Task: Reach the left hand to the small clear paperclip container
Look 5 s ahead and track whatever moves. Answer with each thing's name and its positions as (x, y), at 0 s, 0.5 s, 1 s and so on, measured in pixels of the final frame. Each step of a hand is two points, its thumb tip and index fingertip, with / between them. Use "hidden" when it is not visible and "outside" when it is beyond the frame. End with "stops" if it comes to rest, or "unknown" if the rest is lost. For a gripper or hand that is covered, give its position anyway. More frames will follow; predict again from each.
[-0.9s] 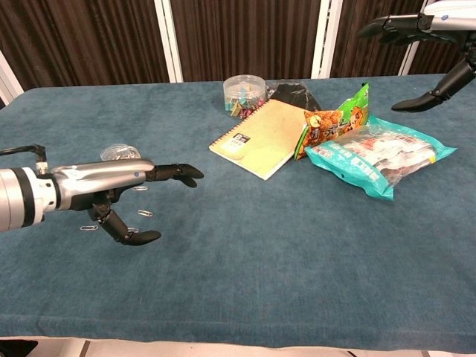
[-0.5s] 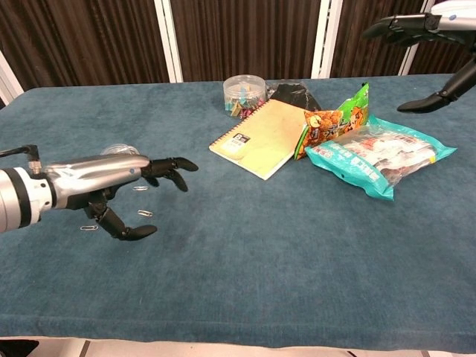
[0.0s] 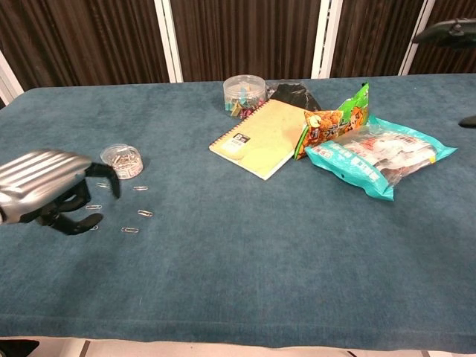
silver paperclip: (89, 228) (89, 228) (89, 228) (89, 228) (86, 231) (80, 231) (99, 172) (124, 145) (120, 148) (121, 158) (121, 158)
left hand: (103, 216)/(118, 198) (96, 226)/(108, 211) (91, 230)/(100, 219) (91, 232)/(96, 225) (91, 234)/(90, 230) (86, 233)/(83, 230) (102, 175)/(100, 172) (127, 148)/(124, 144) (125, 151)/(122, 147) (119, 149)/(123, 144) (46, 149)/(68, 88)
right hand: (459, 123)/(413, 40) (469, 139)/(419, 58) (475, 149)/(422, 70) (475, 153)/(424, 72) (475, 153)/(425, 72) (475, 153)/(425, 72) (475, 143)/(434, 62) (475, 135)/(447, 54) (475, 135)/(451, 53) (475, 137)/(451, 56) outside

